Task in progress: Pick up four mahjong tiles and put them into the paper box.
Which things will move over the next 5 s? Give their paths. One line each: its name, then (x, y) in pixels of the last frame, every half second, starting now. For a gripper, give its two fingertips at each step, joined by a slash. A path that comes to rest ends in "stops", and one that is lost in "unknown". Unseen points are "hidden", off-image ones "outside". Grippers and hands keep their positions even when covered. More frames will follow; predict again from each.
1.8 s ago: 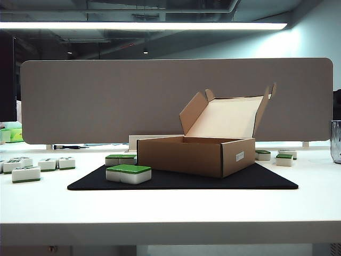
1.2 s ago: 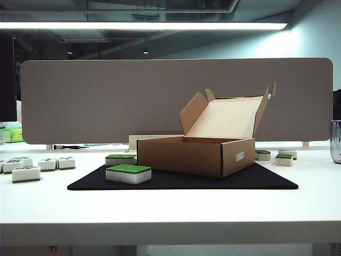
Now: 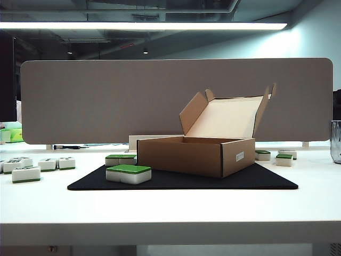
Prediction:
robot's left gripper: outside outside outside outside outside (55, 48)/(56, 48) (90, 81)/(91, 81) (110, 107)/(110, 106) (117, 144)/(132, 144) (112, 152)/(144, 153) (113, 174)/(146, 177)

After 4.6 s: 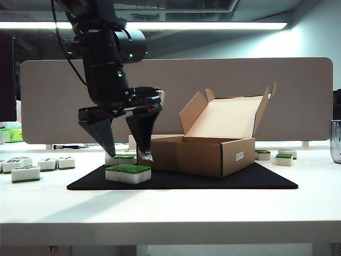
green and white mahjong tile: (118, 173) (115, 172) (148, 129) hidden hidden (166, 147) hidden hidden hidden hidden hidden
green and white mahjong tile: (135, 175) (132, 175) (164, 127) hidden hidden (181, 148) hidden hidden hidden hidden hidden
brown cardboard box: (205, 139) (205, 139) (205, 139) (201, 140) (197, 141) stops
robot's left gripper: (113, 155)/(145, 157) (114, 175)/(145, 178) (151, 124)/(174, 119) (166, 146)/(188, 145) (161, 157)/(185, 156) (165, 148)/(188, 149) (162, 160)/(185, 162) (161, 166)/(184, 169) (161, 168)/(187, 170) (169, 128)/(195, 127) (118, 119)/(144, 117)

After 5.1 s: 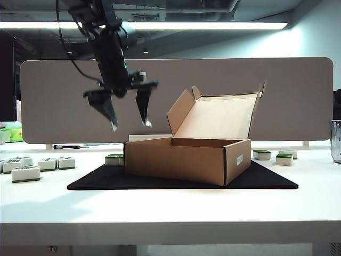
green and white mahjong tile: (113, 160) (113, 160) (113, 157) (115, 143) (154, 111) (186, 127) hidden hidden hidden hidden hidden
green and white mahjong tile: (128, 160) (128, 160) (128, 156) (130, 142) (169, 108) (200, 125) hidden hidden hidden hidden hidden
robot's left gripper: (118, 126)/(144, 124) (110, 148)/(138, 149) (107, 163)/(136, 163) (109, 158)/(133, 157) (158, 108)/(180, 102) (186, 137)/(209, 133) (182, 161)/(206, 161) (181, 164)/(204, 164) (178, 164)/(208, 164) (176, 154)/(206, 153) (141, 66)/(160, 62)

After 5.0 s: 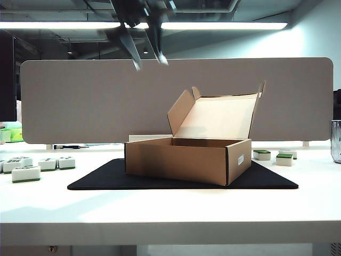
robot's left gripper: (141, 67)/(160, 63) outside outside outside (3, 55)/(4, 56) outside outside outside outside outside outside

